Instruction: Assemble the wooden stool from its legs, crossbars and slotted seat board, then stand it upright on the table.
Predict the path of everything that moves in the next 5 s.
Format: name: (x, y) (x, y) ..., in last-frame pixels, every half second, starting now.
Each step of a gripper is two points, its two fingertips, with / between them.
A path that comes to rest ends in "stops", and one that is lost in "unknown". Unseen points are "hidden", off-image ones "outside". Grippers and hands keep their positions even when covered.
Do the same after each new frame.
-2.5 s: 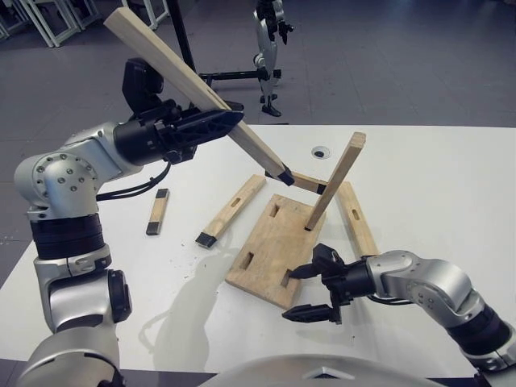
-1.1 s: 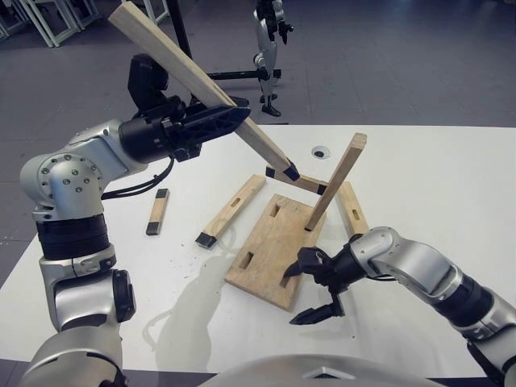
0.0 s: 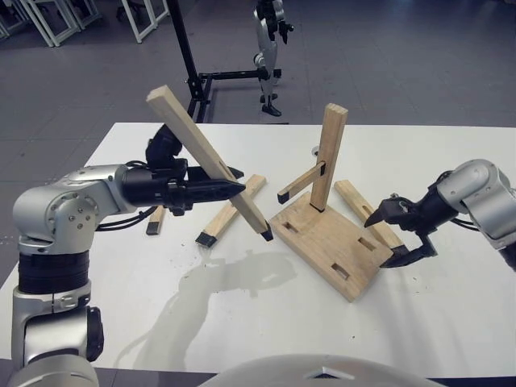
slotted wooden seat board: (331, 245) (331, 245) (331, 245) (323, 243) (322, 243) (322, 244) (322, 244) (322, 245) (318, 246) (310, 249) (303, 250)
long wooden leg: (211, 164) (245, 186) (257, 193) (252, 189) (256, 184) (262, 180) (262, 179) (261, 179) (260, 179) (252, 178) (244, 180)
long wooden leg: (328, 158) (328, 158) (330, 158) (326, 157) (329, 157) (333, 158) (332, 158) (332, 159) (330, 160) (324, 162) (315, 164)
short wooden crossbar with black ends: (302, 182) (302, 182) (303, 181) (297, 177) (298, 176) (301, 176) (300, 175) (299, 175) (296, 175) (289, 175) (279, 177)
left gripper: (246, 187)/(244, 173) (272, 200)/(264, 188) (283, 204)/(274, 192) (278, 199)/(268, 188) (280, 197)/(271, 185) (284, 196)/(276, 183) (284, 195)/(275, 182) (283, 194)/(274, 181) (281, 196)/(271, 181) (272, 195)/(264, 181) (265, 197)/(256, 183)
right gripper: (380, 267)/(364, 226) (349, 203)/(360, 165) (336, 206)/(354, 172) (329, 215)/(347, 183) (320, 214)/(339, 182) (313, 213)/(333, 181) (311, 214)/(332, 181) (310, 214)/(332, 182) (308, 216)/(330, 184) (302, 219)/(324, 187) (292, 220)/(315, 188)

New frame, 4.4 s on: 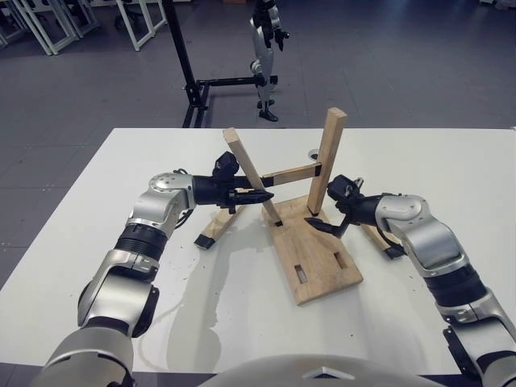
slotted wooden seat board: (312, 248) (304, 250) (298, 249) (296, 248) (296, 248) (297, 248) (297, 248) (297, 248) (301, 245) stops
long wooden leg: (254, 178) (244, 180) (241, 179) (240, 180) (240, 181) (243, 181) (242, 181) (244, 181) (250, 177) (254, 174) (258, 170)
long wooden leg: (326, 162) (315, 164) (312, 163) (311, 163) (313, 164) (316, 165) (316, 165) (318, 167) (327, 164) (332, 164) (335, 165)
short wooden crossbar with black ends: (291, 175) (280, 177) (277, 177) (276, 178) (278, 179) (281, 180) (279, 180) (282, 181) (289, 179) (293, 177) (296, 176)
left gripper: (274, 194)/(266, 181) (265, 197)/(257, 183) (262, 197)/(254, 182) (260, 199)/(252, 184) (261, 201)/(253, 185) (264, 202)/(256, 186) (263, 202)/(255, 186) (265, 201)/(257, 185) (270, 198)/(262, 182) (252, 186)/(241, 162) (228, 171)/(212, 139)
right gripper: (304, 219)/(327, 186) (293, 220)/(315, 188) (288, 218)/(312, 187) (287, 220)/(312, 188) (297, 210)/(320, 182) (338, 185)/(355, 171) (323, 175)/(332, 166) (328, 155)/(336, 144) (360, 98)/(379, 97) (379, 120)/(400, 118) (393, 165)/(413, 157)

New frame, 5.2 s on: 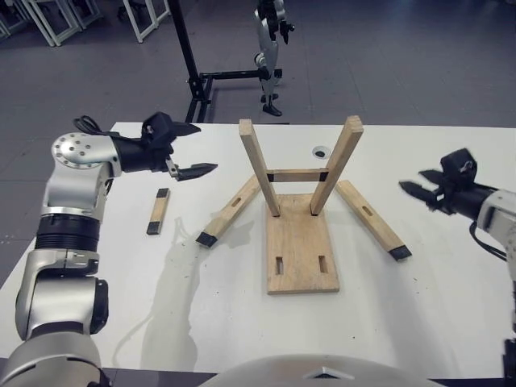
slotted wooden seat board: (302, 242) (302, 242) (302, 242) (302, 243) (308, 232) (318, 215) stops
long wooden leg: (260, 168) (259, 168) (258, 168) (257, 168) (267, 159) (282, 144) stops
long wooden leg: (336, 165) (336, 165) (335, 164) (335, 163) (341, 154) (350, 140) stops
short wooden crossbar with black ends: (298, 175) (298, 175) (297, 174) (296, 174) (304, 164) (316, 148) stops
short wooden crossbar with black ends: (158, 211) hidden hidden hidden hidden (158, 211) (160, 212) (181, 196) (226, 155) (272, 114) (275, 118)
left gripper: (218, 165)/(201, 130) (277, 85)/(263, 71) (308, 53)/(297, 52) (303, 76)/(292, 76) outside (177, 164)/(152, 169) (167, 223)/(150, 224) (186, 207)/(173, 207) (229, 174)/(214, 171) (272, 142)/(255, 135) (275, 144)/(258, 137)
right gripper: (399, 183)/(418, 173) (328, 229)/(340, 207) (284, 257)/(292, 228) (281, 253)/(290, 224) (282, 228)/(293, 201) (283, 195)/(301, 171) (281, 176)/(308, 153) (280, 147)/(306, 128) (270, 114)/(289, 101) (260, 81)/(272, 73) (263, 81)/(275, 77)

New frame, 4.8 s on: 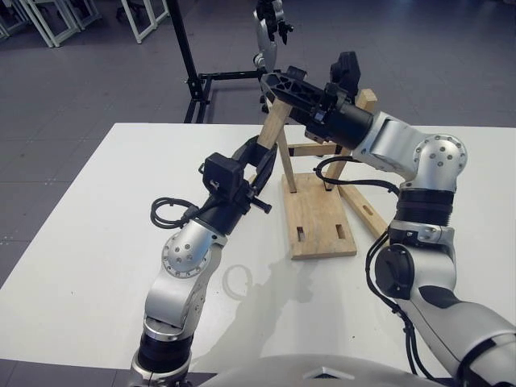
short wooden crossbar with black ends: (277, 117) (272, 119) (321, 105) (349, 143) (377, 181) (384, 191) (385, 193) (387, 195) (402, 194) (406, 195) (407, 195)
long wooden leg: (372, 219) (372, 219) (372, 219) (373, 221) (375, 222) (376, 223) (376, 223) (377, 223) (388, 222) (393, 223) (393, 223)
left gripper: (277, 144)/(260, 137) (273, 144)/(256, 137) (283, 169)/(248, 152) (274, 174)/(239, 160) (265, 180)/(231, 169) (264, 181)/(230, 171) (265, 182)/(231, 172) (266, 183)/(232, 172) (267, 183)/(233, 173) (270, 184)/(236, 173) (272, 185)/(239, 174)
right gripper: (262, 77)/(275, 73) (264, 86)/(275, 82) (317, 75)/(327, 71) (344, 119)/(354, 116) (371, 163)/(381, 160) (379, 174)/(389, 171) (381, 176)/(393, 174) (384, 179)/(397, 176) (394, 181)/(417, 179) (411, 145)/(440, 146) (410, 139)/(435, 141)

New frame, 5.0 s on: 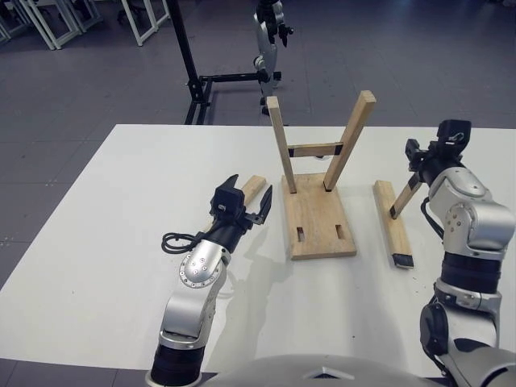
short wooden crossbar with black ends: (407, 195) (407, 194) (407, 201) (405, 201) (402, 201) (421, 158) (454, 87) (330, 120) (313, 153) (312, 156) (301, 148)
long wooden leg: (393, 223) (394, 223) (395, 228) (393, 229) (392, 230) (391, 181) (390, 101) (278, 158) (269, 189) (268, 189) (261, 186)
left gripper: (272, 185)/(239, 174) (272, 185)/(239, 174) (275, 183)/(241, 173) (274, 186)/(241, 176) (274, 188)/(240, 179) (273, 196)/(249, 186) (273, 208)/(264, 197) (281, 202)/(286, 191) (289, 203)/(287, 193) (295, 202)/(294, 195) (288, 195)/(287, 190)
right gripper: (410, 139)/(435, 141) (408, 119)/(438, 121) (430, 77)/(460, 81) (408, 148)/(439, 149) (386, 218)/(419, 217) (386, 212)/(413, 212) (400, 155)/(417, 157) (315, 204)/(327, 194) (296, 228)/(305, 214) (293, 229)/(302, 214) (313, 222)/(310, 206)

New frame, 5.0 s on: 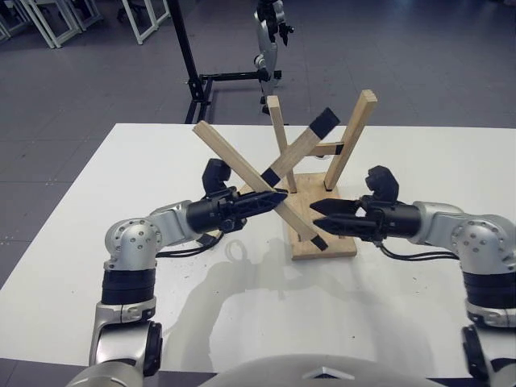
slotted wooden seat board: (318, 215) (318, 215) (319, 216) (313, 222) (310, 229) (309, 231) (309, 225) (310, 220) (311, 219) (308, 222) (304, 227)
long wooden leg: (282, 145) (282, 145) (283, 146) (269, 157) (258, 169) (255, 173) (259, 167) (263, 160) (264, 157) (264, 156) (271, 152)
long wooden leg: (350, 141) (350, 141) (350, 142) (334, 144) (318, 148) (314, 150) (319, 146) (323, 142) (325, 141) (330, 145) (343, 152)
short wooden crossbar with black ends: (316, 150) (316, 150) (317, 150) (303, 156) (290, 165) (287, 168) (291, 162) (295, 157) (296, 155) (298, 157) (306, 160)
short wooden crossbar with black ends: (301, 148) (310, 177) (311, 171) (313, 165) (312, 180) (314, 200) (318, 201) (323, 200) (331, 203) (325, 217) (319, 231)
long wooden leg: (261, 186) (266, 195) (266, 189) (265, 183) (266, 199) (273, 221) (279, 223) (284, 219) (290, 217) (281, 222) (272, 224)
left gripper: (288, 195)/(287, 190) (295, 212)/(287, 201) (296, 207)/(286, 196) (297, 203)/(285, 192) (297, 218)/(285, 207) (302, 235)/(289, 224) (305, 234)/(293, 223) (308, 231)/(296, 220) (311, 232)/(299, 220) (300, 240)/(293, 223) (288, 247)/(287, 226)
right gripper: (313, 222)/(310, 206) (331, 223)/(360, 210) (338, 231)/(365, 214) (338, 232)/(361, 211) (335, 230)/(356, 208) (335, 230)/(355, 209) (336, 229)/(357, 207) (333, 225)/(355, 207) (326, 222)/(348, 210) (351, 195)/(373, 191) (356, 190)/(381, 190)

